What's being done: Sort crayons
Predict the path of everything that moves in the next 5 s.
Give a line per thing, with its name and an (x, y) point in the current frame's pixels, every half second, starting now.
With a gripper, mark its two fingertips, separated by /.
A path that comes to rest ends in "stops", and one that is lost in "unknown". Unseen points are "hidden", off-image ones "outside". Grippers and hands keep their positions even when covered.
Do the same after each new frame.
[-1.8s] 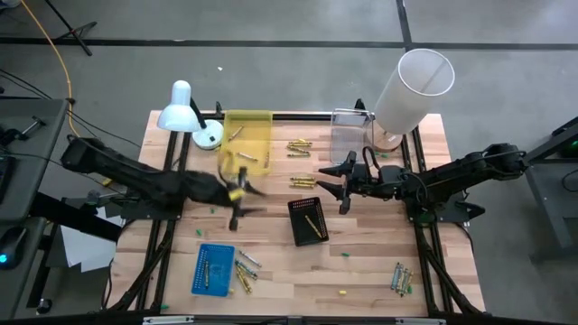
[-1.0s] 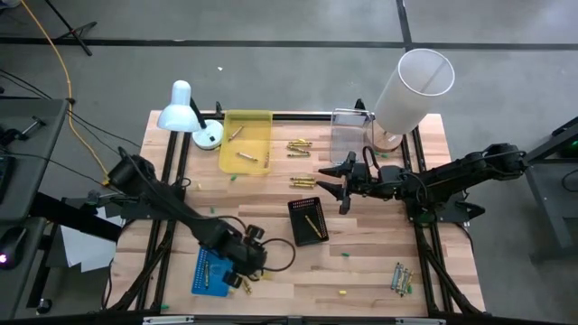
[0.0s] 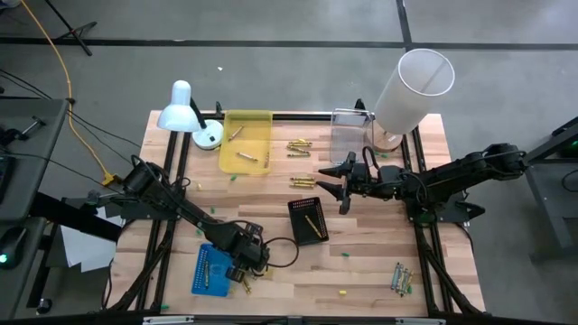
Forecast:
robot's left gripper: (255, 251)/(251, 260) (257, 247)/(255, 253) (258, 243)/(257, 251) (254, 242)/(254, 242) (266, 209)/(266, 209) (279, 180)/(279, 180) (278, 171)/(278, 171) (277, 169)/(277, 169) (254, 145)/(254, 145) (246, 149)/(246, 149) (243, 149)/(244, 149)
robot's right gripper: (317, 182)/(318, 172) (317, 182)/(318, 172) (317, 182)/(318, 172) (317, 182)/(318, 172) (316, 182)/(318, 172) (316, 184)/(318, 174) (317, 178)/(319, 167) (317, 169)/(320, 159) stops

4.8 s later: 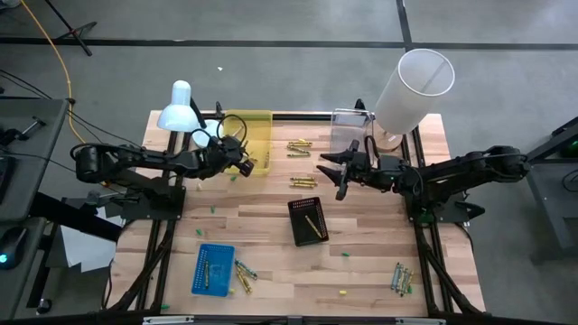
robot's left gripper: (243, 149)/(243, 149) (241, 146)/(245, 149) (268, 151)/(272, 158) (273, 172)/(272, 182) (268, 170)/(268, 180) (268, 171)/(268, 180) (268, 171)/(268, 181) (268, 171)/(268, 181) (268, 172)/(268, 181) (253, 180)/(251, 191) (252, 175)/(251, 186)
robot's right gripper: (317, 166)/(320, 156) (317, 166)/(320, 156) (317, 167)/(320, 157) (316, 168)/(319, 158) (317, 167)/(320, 157) (317, 167)/(320, 158) (317, 167)/(320, 158) (317, 167)/(320, 158) (296, 160)/(301, 150) (300, 159)/(301, 150) (293, 160)/(294, 152)

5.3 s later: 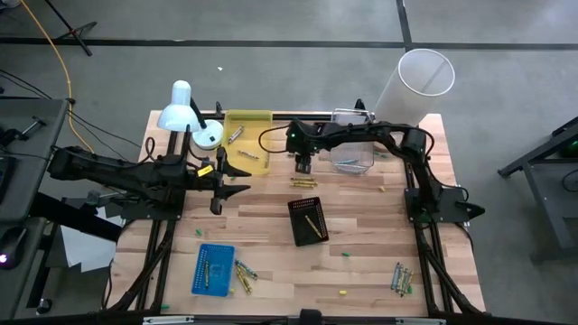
yellow crayon: (298, 155) hidden hidden hidden hidden (303, 169) (304, 170) (287, 193) (259, 228) (231, 255) (220, 253)
robot's left gripper: (252, 175)/(251, 186) (252, 175)/(251, 186) (252, 176)/(251, 186) (252, 176)/(251, 186) (252, 177)/(251, 187) (252, 173)/(252, 183) (251, 168)/(252, 178) (249, 162)/(251, 172) stops
robot's right gripper: (297, 159)/(298, 151) (298, 161)/(300, 154) (303, 163)/(304, 159) (304, 166)/(304, 166) (298, 169)/(298, 169) (306, 173)/(306, 173) (306, 173)/(306, 173) (301, 189)/(301, 189) (254, 233)/(254, 233) (230, 260)/(230, 260) (222, 253)/(222, 253)

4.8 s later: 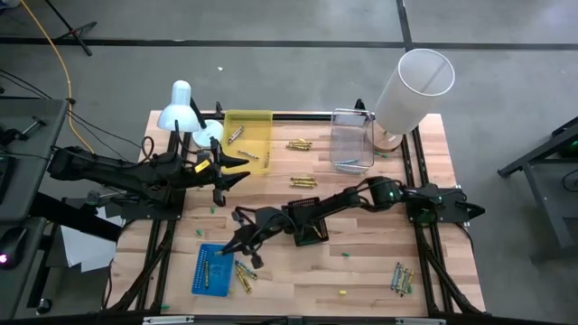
robot's left gripper: (249, 162)/(250, 172) (249, 162)/(250, 171) (249, 162)/(250, 171) (249, 162)/(250, 171) (250, 163)/(251, 172) (251, 163)/(252, 172) (266, 170)/(267, 180) (268, 166)/(270, 174) (287, 148)/(290, 155) (294, 136)/(292, 143) (286, 141)/(284, 147)
robot's right gripper: (222, 253)/(222, 253) (221, 255)/(221, 255) (221, 253)/(221, 252) (223, 256)/(220, 245) (244, 227)/(242, 216) (302, 185)/(305, 174) (301, 184)/(304, 173) (301, 182)/(304, 171) (311, 173)/(314, 161) stops

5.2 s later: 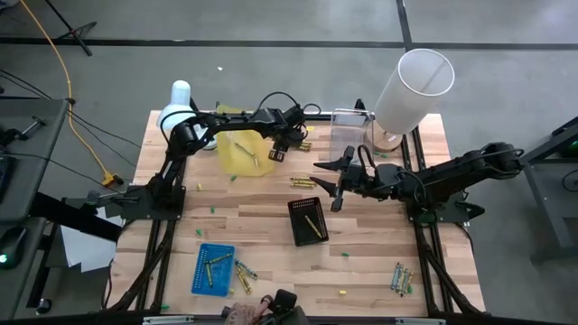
silver-wrapped crayon: hidden (246, 144) (252, 145) (252, 146) (255, 148) (256, 150) (257, 151) (262, 150) (271, 148) stops
yellow plastic tray: (243, 142) (238, 151) (239, 156) (239, 157) (242, 159) (243, 160) (243, 160) (248, 157) (257, 153) (263, 150) (258, 152)
pale-wrapped crayon: hidden (247, 144) (254, 145) (255, 146) (257, 148) (258, 149) (259, 150) (264, 149) (272, 147) stops
pale-wrapped crayon: (244, 150) (254, 155) (258, 152) (259, 152) (262, 156) (264, 158) (265, 159) (270, 158) (276, 154) (281, 152) (277, 155)
tan-wrapped crayon: (256, 161) (260, 162) (266, 173) (266, 174) (269, 166) (270, 165) (271, 165) (275, 164) (282, 162) (286, 161) (281, 164)
robot's left gripper: (288, 140)/(286, 146) (288, 141)/(286, 147) (289, 145)/(287, 151) (292, 147)/(290, 153) (286, 138)/(284, 144) (259, 97)/(259, 97) (243, 128)/(243, 128) (250, 123)/(250, 123) (266, 121)/(266, 121) (261, 167)/(261, 167) (246, 181)/(246, 181)

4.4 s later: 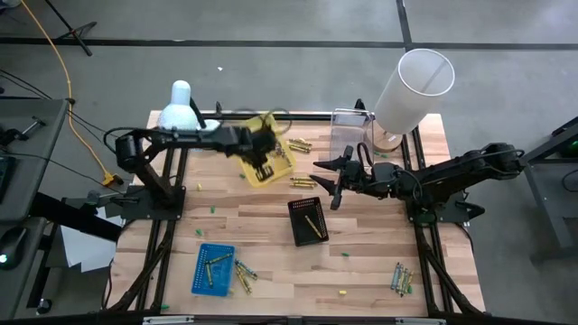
silver-wrapped crayon: (277, 146) (274, 149) (270, 151) (267, 153) stops
yellow plastic tray: (264, 150) (259, 152) (253, 154) stops
pale-wrapped crayon: (279, 145) (276, 147) (273, 149) (270, 151) hidden (270, 151) stops
pale-wrapped crayon: (282, 152) (278, 154) (273, 157) (270, 159) stops
tan-wrapped crayon: (287, 160) (282, 164) (276, 168) (272, 171) stops
robot's left gripper: (264, 160)/(264, 160) (252, 180)/(252, 180) (229, 168)/(229, 168) (249, 138)/(249, 138) (293, 145)/(293, 145) (292, 143)/(292, 143) (284, 141)/(283, 146) (289, 146)/(287, 153) (291, 142)/(289, 148) (298, 141)/(297, 148) (300, 139)/(299, 146)

